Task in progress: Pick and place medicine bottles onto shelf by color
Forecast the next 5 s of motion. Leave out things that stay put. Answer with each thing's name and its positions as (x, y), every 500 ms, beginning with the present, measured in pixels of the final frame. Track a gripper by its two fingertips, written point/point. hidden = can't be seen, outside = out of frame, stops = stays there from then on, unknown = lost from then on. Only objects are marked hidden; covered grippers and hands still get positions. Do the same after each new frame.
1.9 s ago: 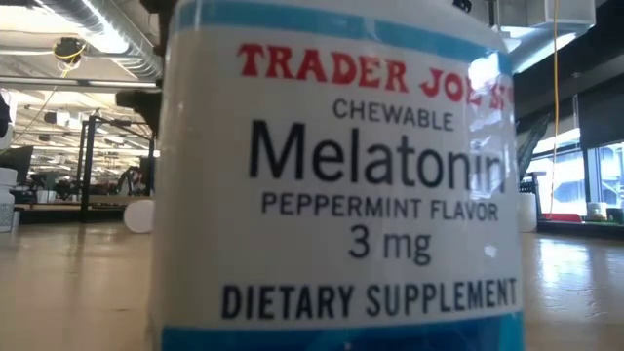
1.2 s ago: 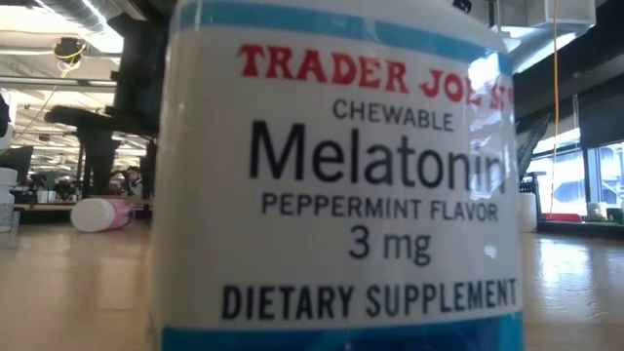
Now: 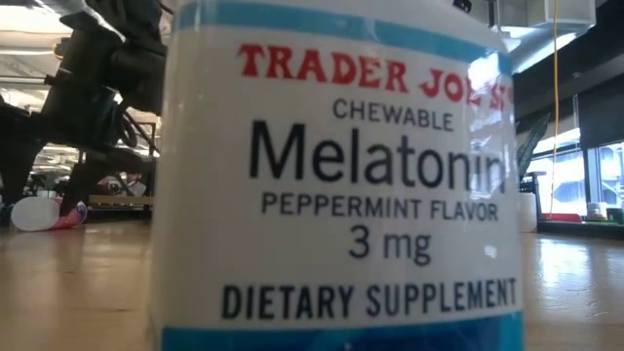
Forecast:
pink bottle with white cap: (49, 214) (49, 214) (49, 214) (49, 214) (49, 214) (49, 214) (48, 188) (47, 163) (48, 131) (56, 74) (48, 56)
robot's left gripper: outside/(42, 209) outside/(41, 225) (2, 207)/(47, 224) (9, 211)/(54, 227) (17, 215)/(61, 229) (26, 218)/(67, 230) (34, 222)/(64, 230) (26, 198)/(54, 202) (27, 131)/(50, 124) (30, 70)/(49, 59) outside/(19, 26)

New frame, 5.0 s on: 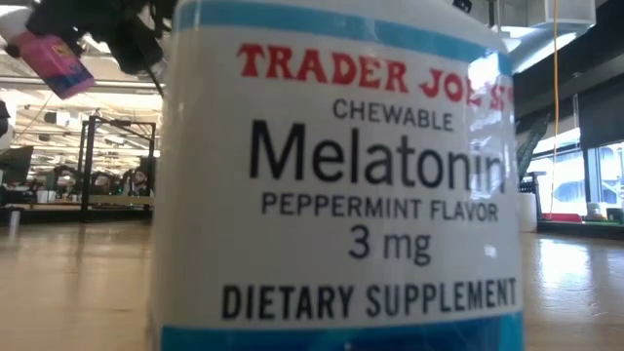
pink bottle with white cap: (48, 56) (47, 113) (3, 166) hidden hidden hidden hidden hidden hidden hidden hidden
robot's left gripper: outside/(19, 26) outside outside outside outside outside outside stops

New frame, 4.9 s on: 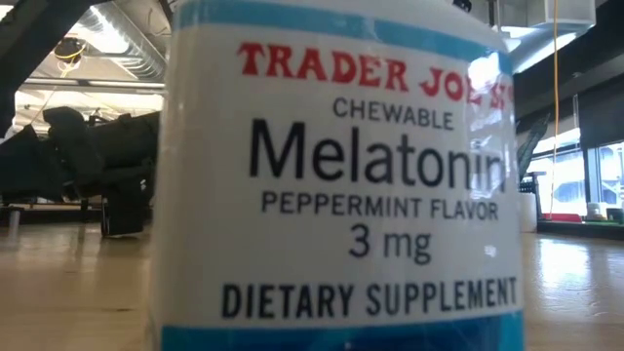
robot's left gripper: outside outside (17, 168)/outside (108, 150)/(101, 143) (207, 104)/(211, 99) (212, 90)/(220, 84) (221, 87)/(225, 86) (120, 57)/(125, 47) (11, 94)/(6, 84) outside outside

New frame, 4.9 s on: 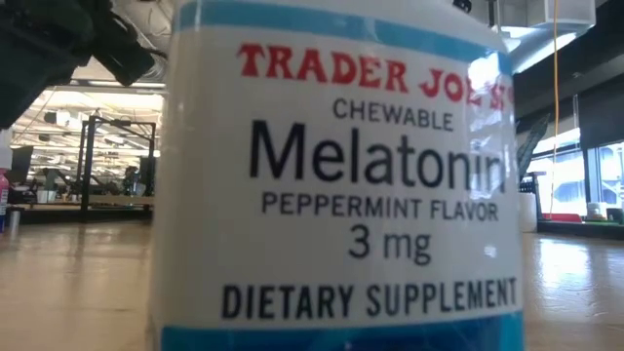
pink bottle with white cap: (1, 193) (1, 193) (1, 193) (1, 193) (1, 193) (69, 135) hidden hidden hidden hidden hidden
robot's left gripper: outside outside outside outside outside (55, 116)/(53, 111) (167, 106)/(170, 98) (218, 130)/(219, 126) (236, 155)/(238, 152) (229, 168)/(231, 166) (228, 168)/(229, 166)

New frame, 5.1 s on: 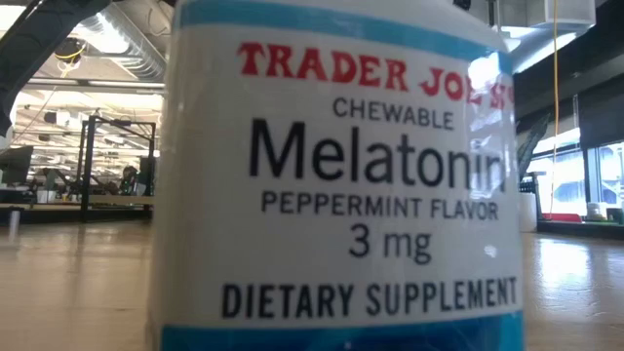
robot's left gripper: (228, 168)/(229, 166) (228, 168)/(229, 166) (228, 168)/(229, 166) (228, 168)/(229, 166) (232, 167)/(231, 166) (236, 168)/(235, 166) (238, 168)/(239, 167) (240, 160)/(239, 158) (230, 114)/(228, 108) (156, 87)/(153, 73) (85, 89)/(85, 74)
robot's right gripper: (407, 17)/(410, 30) (407, 26)/(416, 36) (415, 34)/(423, 48) (414, 34)/(423, 47) (414, 34)/(423, 47) (414, 34)/(423, 47) (414, 34)/(422, 47) (414, 34)/(422, 47) (414, 34)/(422, 47) (414, 34)/(422, 47) (409, 25)/(417, 42)

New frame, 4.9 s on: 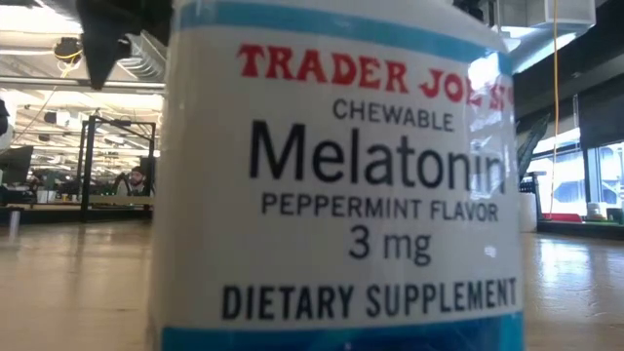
robot's left gripper: (98, 90)/(99, 76) (35, 95)/(28, 79) (21, 134)/(14, 122) (40, 108)/(5, 58) outside outside outside outside outside outside outside
robot's right gripper: (412, 31)/(420, 45) outside outside outside outside outside stops

